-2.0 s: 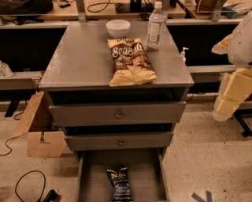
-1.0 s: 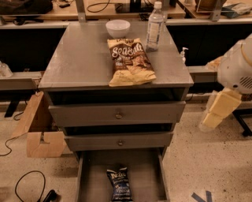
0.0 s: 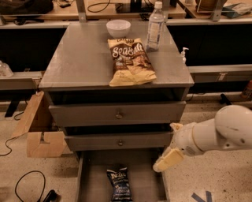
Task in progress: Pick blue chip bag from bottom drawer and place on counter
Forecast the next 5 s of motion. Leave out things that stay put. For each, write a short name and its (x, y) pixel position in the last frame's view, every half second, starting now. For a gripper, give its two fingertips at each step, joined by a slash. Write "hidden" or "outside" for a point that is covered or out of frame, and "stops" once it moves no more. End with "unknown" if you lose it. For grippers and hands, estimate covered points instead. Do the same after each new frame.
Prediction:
robot gripper with yellow fingers: (156, 169)/(172, 125) (149, 159)/(169, 119) (142, 157)/(162, 121) (134, 159)/(154, 126) (132, 165)/(151, 134) (133, 171)/(151, 141) (133, 176)/(150, 146) (128, 180)/(145, 151) (124, 183)/(141, 157) (122, 185)/(138, 161) (118, 187)/(133, 165)

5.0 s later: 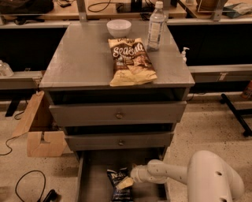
blue chip bag: (120, 187) (119, 187) (115, 189) (115, 190) (116, 190) (120, 190) (128, 189) (135, 179) (142, 169) (142, 162) (140, 153)
robot gripper with yellow fingers: (118, 187)/(133, 165) (114, 192)/(126, 172) (112, 192)/(119, 181) (113, 192)/(120, 181) (115, 192)/(121, 181) (118, 191)/(124, 181) (127, 190)/(133, 180) (134, 180)/(141, 170) (140, 170)/(148, 160) (139, 163)/(148, 153) (137, 153)/(146, 144)

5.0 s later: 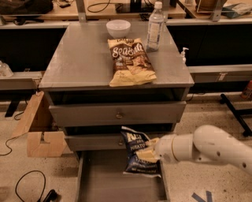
blue chip bag: (140, 153) (133, 125) (122, 92) (113, 61) (109, 34) (105, 22) (97, 19) (89, 23) (86, 26) (85, 35) (86, 42)
robot gripper with yellow fingers: (137, 153)/(146, 144) (130, 123)/(139, 113) (119, 90)/(127, 80) (109, 59)/(117, 49) (104, 32)/(112, 23) (100, 20)/(108, 12) (94, 18)/(102, 10) (86, 23)/(94, 15) (83, 26)/(91, 18) (79, 29)/(88, 19) (74, 34)/(91, 17)

